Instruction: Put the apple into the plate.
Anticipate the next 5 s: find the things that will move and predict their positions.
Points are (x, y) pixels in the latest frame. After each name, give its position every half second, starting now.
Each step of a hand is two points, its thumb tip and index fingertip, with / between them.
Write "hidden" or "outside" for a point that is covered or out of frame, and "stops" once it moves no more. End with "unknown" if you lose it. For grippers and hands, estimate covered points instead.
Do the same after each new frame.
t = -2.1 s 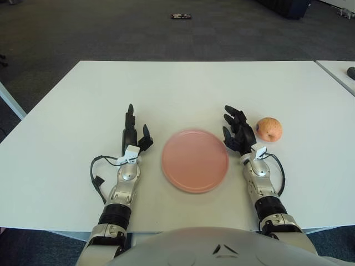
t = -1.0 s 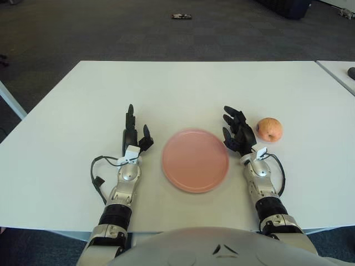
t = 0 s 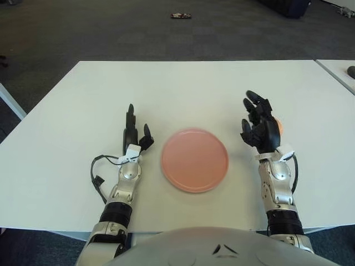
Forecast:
right robot hand: (244, 120)/(247, 92) (296, 96)/(333, 56) (299, 96)/(319, 80) (278, 104)/(305, 77) (270, 108)/(304, 71) (267, 110)/(303, 68) (260, 115)/(289, 69) (252, 117)/(274, 72) (248, 119)/(266, 75) (246, 119)/(263, 76) (245, 120)/(260, 77)

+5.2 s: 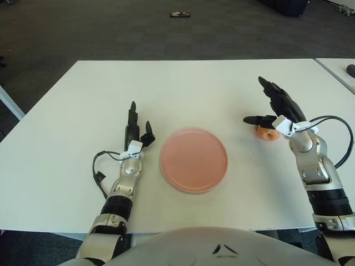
right robot hand: (244, 120)/(259, 78) (250, 126)/(265, 85) (256, 132)/(270, 92) (262, 138)/(276, 99) (262, 139)/(276, 100) stops

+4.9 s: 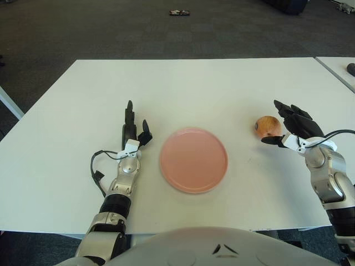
apple: (268, 128) (267, 127) (263, 121) (260, 115) (258, 113) (258, 113) (258, 113) (258, 113) (258, 113) (259, 113) (261, 115)
right robot hand: (262, 140)/(275, 101) (257, 134)/(269, 102) (252, 127)/(264, 96) (247, 121)/(260, 91) (245, 119)/(258, 89) (245, 119)/(258, 89) (244, 119)/(257, 89) (244, 119)/(257, 89) (244, 119)/(257, 89) (244, 119)/(256, 89) (248, 121)/(254, 91)

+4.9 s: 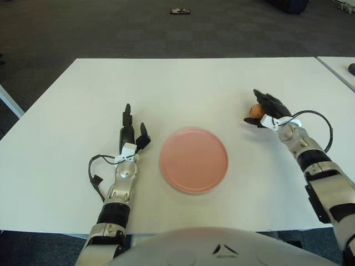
right robot hand: (245, 120)/(254, 90) (263, 127)/(254, 98) (264, 129)/(252, 100) (265, 129)/(253, 99) (267, 130)/(255, 99) (266, 130)/(255, 98) (262, 131)/(253, 98) (260, 130)/(253, 97) (258, 129)/(252, 97) (258, 128)/(252, 97) (257, 130)/(251, 103)

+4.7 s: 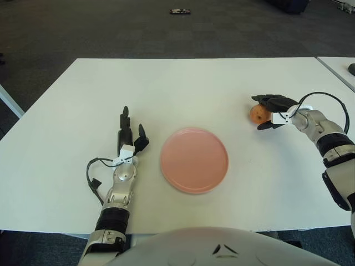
apple: (261, 115) (260, 116) (266, 117) (264, 117) (262, 116) (259, 115) (255, 117) (247, 116) (244, 115) (247, 117) (251, 118)
right robot hand: (258, 128)/(252, 98) (257, 131)/(251, 106) (259, 131)/(254, 112) (257, 129)/(252, 110) (255, 127)/(250, 109) (252, 123)/(249, 107) (251, 105)/(255, 97) (250, 92)/(258, 87) (248, 93)/(254, 83) (247, 100)/(248, 80) (245, 108)/(241, 77)

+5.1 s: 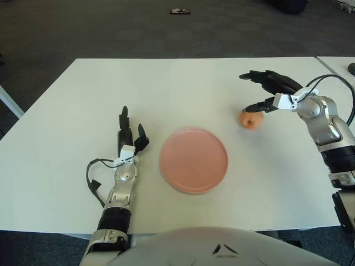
apple: (251, 118) (244, 116) (239, 113) (243, 115) (246, 116) (243, 112) (242, 112) stops
right robot hand: (245, 109)/(240, 76) (246, 110)/(242, 76) (248, 111)/(244, 76) (248, 116)/(243, 82) (246, 123)/(240, 90) (245, 127)/(239, 95) (245, 127)/(239, 94) (245, 126)/(239, 94) (244, 126)/(238, 94) (242, 126)/(236, 93) (240, 125)/(233, 93)

